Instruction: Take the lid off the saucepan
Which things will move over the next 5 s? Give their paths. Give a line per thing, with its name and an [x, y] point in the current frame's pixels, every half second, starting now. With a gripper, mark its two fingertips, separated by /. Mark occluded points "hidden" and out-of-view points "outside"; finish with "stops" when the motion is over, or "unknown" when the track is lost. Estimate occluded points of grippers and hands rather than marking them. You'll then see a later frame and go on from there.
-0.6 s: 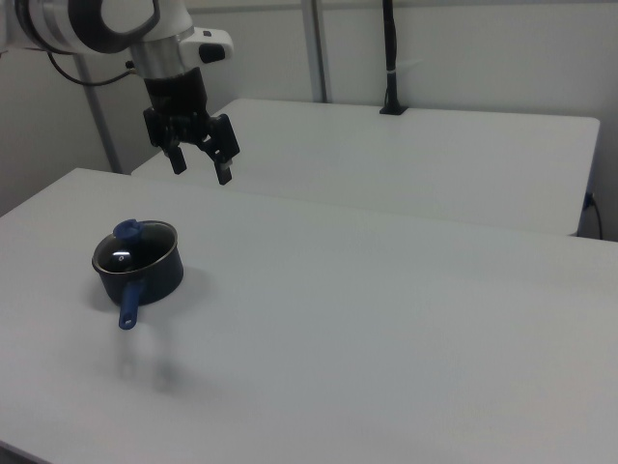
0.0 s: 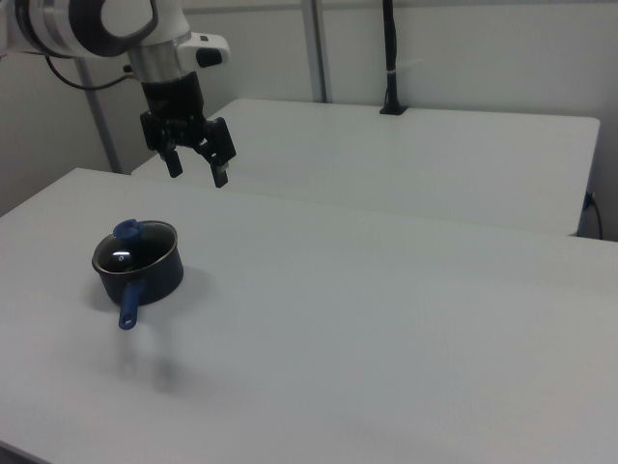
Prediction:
glass lid with blue knob: [134, 245] [134, 245] [134, 245] [134, 245] [134, 245] [131, 243] [131, 240] [154, 241] [178, 242] [204, 273] [230, 314]
gripper: [223, 186]/[181, 177] [223, 187]/[181, 179] [205, 193]/[160, 188] [160, 198]/[133, 184] [138, 219]/[113, 207] [142, 234]/[116, 224] [139, 237]/[123, 229] [146, 216]/[129, 209] [188, 214]/[163, 214] [257, 282]/[229, 284] [283, 329]/[254, 333]

